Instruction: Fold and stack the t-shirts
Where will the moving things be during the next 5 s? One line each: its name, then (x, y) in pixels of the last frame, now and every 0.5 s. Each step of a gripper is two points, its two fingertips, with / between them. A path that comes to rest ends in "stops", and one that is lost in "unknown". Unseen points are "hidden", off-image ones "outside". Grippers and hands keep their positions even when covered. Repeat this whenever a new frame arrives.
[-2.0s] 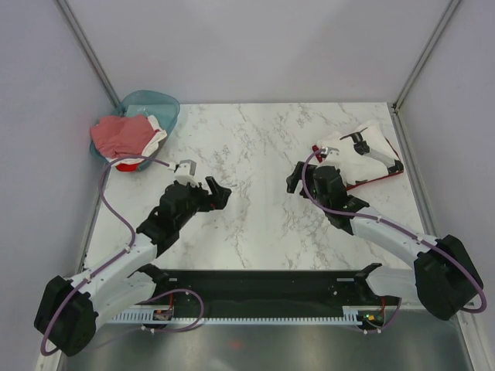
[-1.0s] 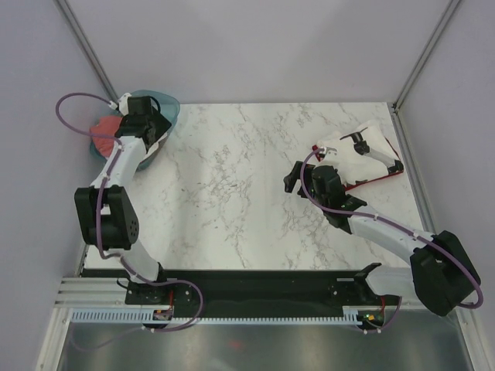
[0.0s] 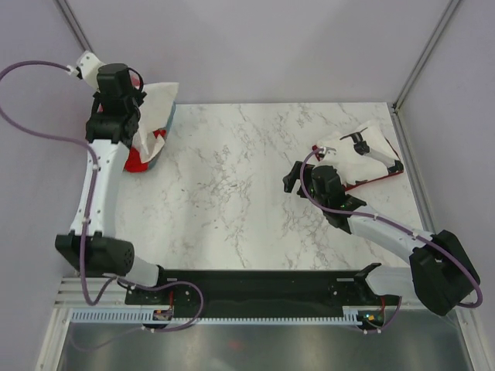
salmon pink t-shirt: (122, 124) (185, 147) (248, 171) (266, 178) stops
plain white t-shirt: (151, 117) (162, 132) (172, 146) (179, 136) (165, 106) (116, 108) (128, 129) (133, 137) stops
robot's left gripper: (131, 92)/(131, 92) (170, 87)/(170, 87) (162, 94)/(162, 94) (196, 101)/(196, 101) (124, 36)/(124, 36) (87, 64)/(108, 49) (171, 94)/(198, 90) (215, 175)/(239, 171) (228, 197)/(249, 192) (233, 192)/(254, 187) (231, 188)/(252, 184)
robot's right gripper: (285, 179)/(308, 182) (297, 172)/(320, 178) (287, 183)/(309, 187) (285, 182)/(308, 186) (285, 181)/(308, 185) (282, 182)/(304, 186) (282, 184)/(305, 187) (302, 174)/(323, 180) (311, 153)/(329, 161) (293, 157)/(309, 163) (293, 161)/(293, 161)

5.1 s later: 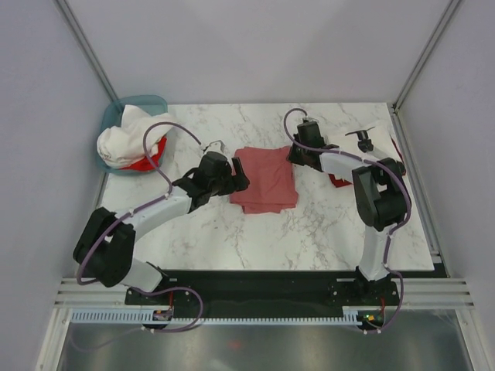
salmon pink t-shirt: (265, 179) (254, 161) (249, 158) (245, 156) (269, 177) (267, 177) (266, 177) (265, 177) (266, 175) (264, 178) (253, 174)
robot's left gripper: (227, 186)/(248, 181) (197, 190)/(216, 178) (196, 189)/(214, 177) (196, 189)/(214, 177) (199, 189)/(219, 178) (211, 190)/(232, 183) (217, 210)/(237, 207) (215, 222)/(234, 220) (222, 216)/(222, 216) (196, 185)/(196, 185) (174, 171)/(174, 171)
robot's right gripper: (289, 158)/(289, 158) (238, 99)/(238, 99) (264, 96)/(264, 96) (265, 74)/(265, 74) (286, 116)/(309, 118) (307, 159)/(322, 162) (313, 168)/(327, 173) (312, 174)/(312, 174) (310, 168)/(310, 168) (324, 145)/(324, 145) (314, 120)/(314, 120)

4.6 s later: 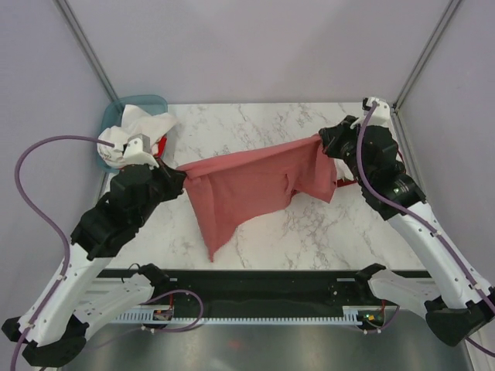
salmon pink t-shirt: (251, 183) (254, 170) (246, 200) (240, 217) (237, 212) stops
robot's left gripper: (185, 173)/(185, 173) (164, 179)/(164, 179) (170, 185)/(170, 185) (181, 183)/(195, 173) (196, 189)/(215, 177) (224, 195)/(242, 189) (250, 203)/(267, 201) (263, 209)/(273, 209) (265, 205)/(265, 205) (245, 191)/(245, 191) (239, 188)/(239, 188)
robot's right gripper: (323, 130)/(323, 130) (321, 132)/(321, 132) (310, 141)/(310, 141) (273, 148)/(293, 154) (276, 170)/(295, 173) (274, 181)/(286, 182) (306, 172)/(306, 172) (310, 169)/(310, 169) (314, 171)/(314, 171) (315, 167)/(328, 173) (283, 190)/(292, 192)

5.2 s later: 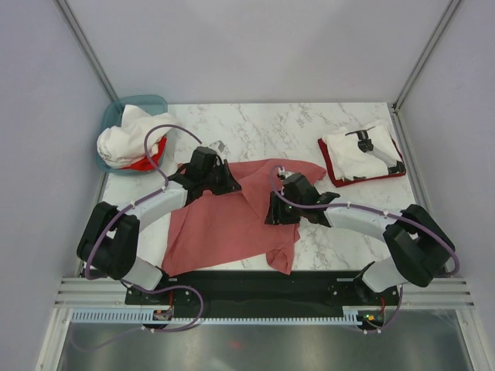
salmon pink t-shirt: (237, 213) (237, 213) (237, 213) (238, 211) (240, 211) (241, 212) (241, 212) (241, 212) (242, 211) (244, 210) (246, 207)
robot's left gripper: (240, 187)/(240, 187) (239, 187)/(239, 187) (239, 189)/(239, 189) (239, 189)/(239, 189) (232, 191)/(247, 188) (243, 198)/(260, 197) (252, 203)/(258, 204) (254, 209)/(254, 209) (235, 197)/(252, 199) (222, 185)/(244, 189) (221, 178)/(241, 182)
robot's right gripper: (266, 222)/(277, 221) (261, 224)/(273, 222) (268, 219)/(270, 219) (272, 204)/(272, 204) (272, 203)/(272, 203) (269, 194)/(269, 194) (267, 191)/(267, 191) (276, 189)/(278, 189) (280, 180)/(280, 180) (294, 141)/(294, 141) (294, 138)/(294, 138)

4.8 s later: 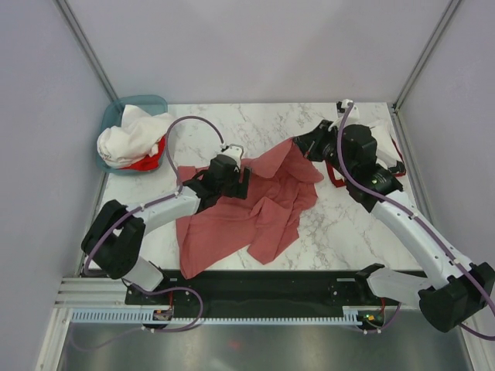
salmon pink t-shirt: (245, 208) (247, 206) (255, 198) (260, 195) (254, 204) (250, 212) stops
robot's left gripper: (226, 182)/(247, 187) (219, 173)/(235, 175) (209, 173)/(218, 173) (214, 176)/(216, 175) (207, 166)/(207, 166) (201, 176)/(201, 176) (200, 184)/(200, 184) stops
robot's right gripper: (295, 138)/(295, 138) (295, 134)/(295, 134) (310, 116)/(310, 116) (320, 110)/(320, 110) (317, 127)/(317, 127) (298, 174)/(298, 174) (290, 204)/(295, 205) (291, 200)/(299, 202) (295, 186)/(295, 186) (292, 178)/(292, 178) (287, 214)/(296, 216)

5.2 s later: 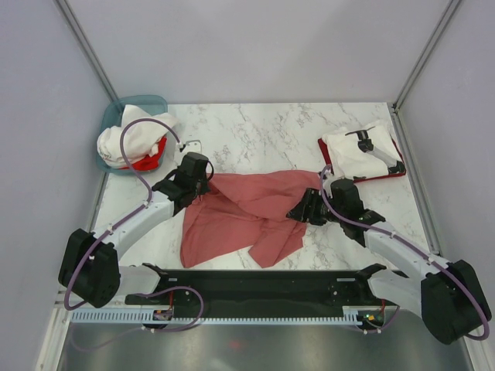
salmon pink t-shirt: (247, 215) (247, 215) (249, 213) (256, 208) (254, 212) (255, 216) (255, 217) (255, 217) (255, 217) (253, 215) (250, 212)
robot's left gripper: (202, 183)/(202, 183) (202, 183)/(202, 183) (202, 182)/(202, 182) (204, 184)/(214, 183) (193, 184)/(216, 181) (188, 188)/(211, 183) (214, 191)/(234, 191) (224, 196)/(242, 198) (222, 198)/(231, 199) (223, 194)/(223, 194) (181, 165)/(181, 165)
robot's right gripper: (287, 215)/(297, 217) (288, 208)/(298, 209) (288, 200)/(288, 200) (288, 129)/(288, 129) (334, 148)/(334, 148) (341, 162)/(341, 162) (338, 160)/(338, 160) (336, 162)/(336, 162) (336, 162)/(336, 162) (336, 162)/(336, 162) (318, 150)/(318, 150)

